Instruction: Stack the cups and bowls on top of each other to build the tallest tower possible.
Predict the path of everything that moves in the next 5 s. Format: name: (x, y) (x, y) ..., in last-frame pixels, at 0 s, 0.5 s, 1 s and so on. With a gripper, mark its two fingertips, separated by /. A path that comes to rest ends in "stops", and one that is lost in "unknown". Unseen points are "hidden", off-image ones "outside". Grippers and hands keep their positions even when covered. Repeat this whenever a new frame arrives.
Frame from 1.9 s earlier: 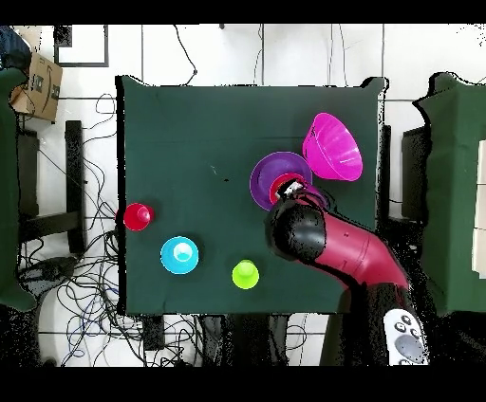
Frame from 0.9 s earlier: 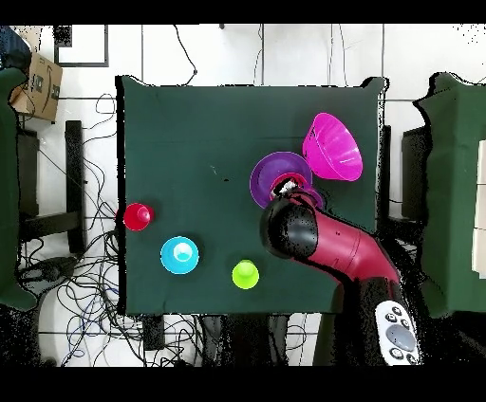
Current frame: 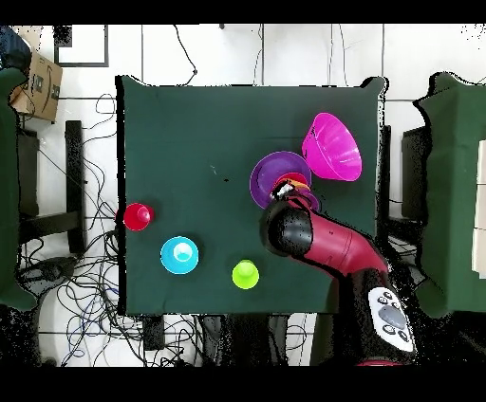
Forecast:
purple cup: (305, 204) (303, 202) (303, 192) (300, 180) (296, 176) (292, 177) (285, 186) (286, 195) (288, 203) (291, 208) (295, 212)
gripper: (298, 190)/(298, 190) (297, 189)/(297, 189) (295, 176)/(295, 176) (292, 163)/(292, 163) (285, 159)/(285, 159) (283, 163)/(283, 163) (279, 172)/(279, 172) (277, 180)/(277, 180) (282, 189)/(282, 189) (284, 196)/(284, 196) (285, 200)/(285, 200)

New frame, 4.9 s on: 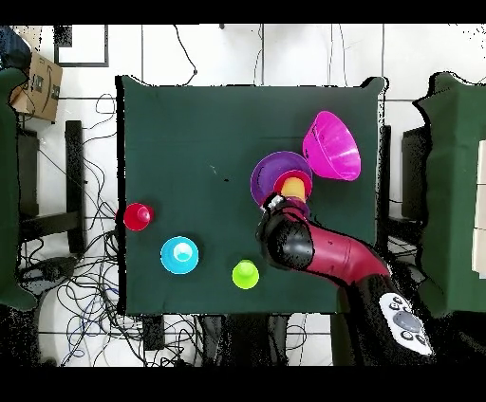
large pink bowl: (332, 146) (323, 140) (316, 135) stops
yellow cup: (293, 193) (293, 188) (293, 183) stops
purple cup: (294, 211) (298, 214) (304, 215) (317, 205) (320, 203) (328, 206) (333, 213) (329, 212) (328, 209) (332, 203) (333, 198)
gripper: (285, 198)/(285, 198) (287, 203)/(287, 203) (296, 203)/(296, 203) (308, 192)/(308, 192) (309, 187)/(309, 187) (319, 193)/(319, 193) (325, 203)/(325, 203) (317, 201)/(317, 201) (318, 198)/(318, 198) (323, 192)/(323, 192) (326, 185)/(326, 185)

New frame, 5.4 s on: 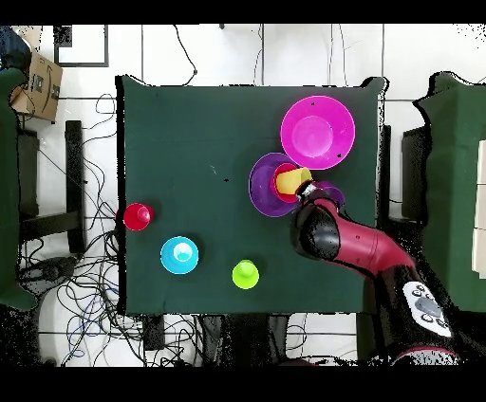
purple cup: (329, 196) (321, 192) (318, 185) (325, 180) (326, 177) (323, 175) (318, 174) (310, 168) (299, 167) (287, 174) (276, 192)
gripper: (321, 185)/(321, 185) (312, 182)/(312, 182) (310, 175)/(310, 175) (316, 167)/(316, 167) (317, 165)/(317, 165) (315, 164)/(315, 164) (309, 164)/(309, 164) (301, 157)/(301, 157) (289, 153)/(289, 153) (275, 162)/(275, 162) (262, 180)/(262, 180)

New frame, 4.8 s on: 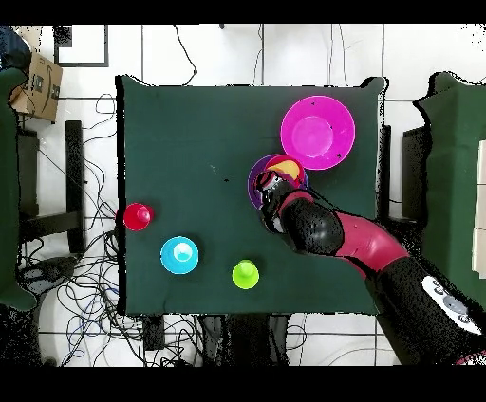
purple cup: (278, 187) (273, 200) (272, 203) stops
gripper: (266, 176)/(266, 176) (256, 187)/(256, 187) (256, 189)/(256, 189) (255, 192)/(266, 199) (263, 199)/(275, 207) (267, 196)/(280, 205) (269, 189)/(282, 198) (254, 186)/(268, 195) (211, 198)/(227, 205) (194, 213)/(210, 220) (199, 221)/(212, 229)

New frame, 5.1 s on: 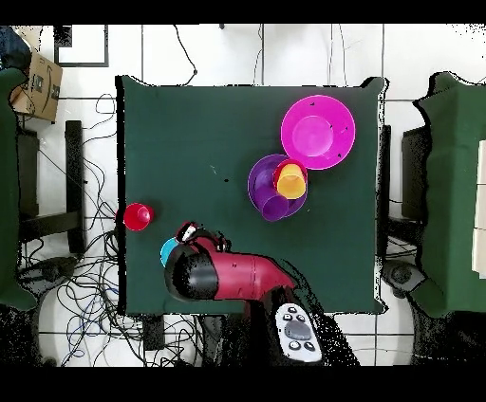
gripper: (199, 223)/(213, 231) (196, 233)/(209, 241) (194, 238)/(206, 246) (196, 239)/(207, 247) (199, 240)/(210, 248) (200, 240)/(211, 248) (199, 228)/(210, 237) (198, 224)/(209, 233) (192, 226)/(204, 234) (184, 226)/(196, 234) (178, 226)/(191, 234)

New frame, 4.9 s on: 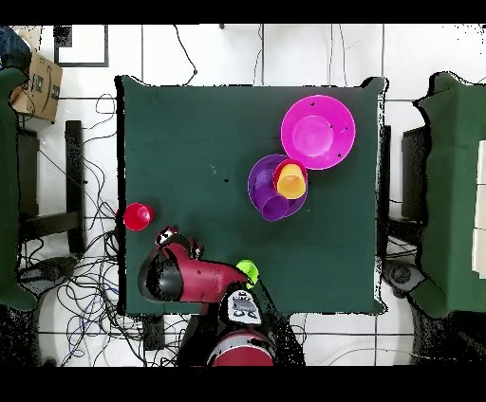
small light blue bowl: (178, 256) (178, 256) (178, 256) (178, 256) (178, 256) (178, 256) (183, 259) (187, 264) (188, 265) (185, 261) (181, 262)
gripper: (179, 226)/(191, 234) (178, 229)/(190, 237) (180, 241)/(193, 248) (185, 255)/(197, 261) (186, 256)/(199, 263) (192, 262)/(204, 269) (194, 268)/(206, 276) (193, 276)/(204, 283) (194, 274)/(206, 281) (199, 264)/(210, 272) (200, 257)/(212, 265)

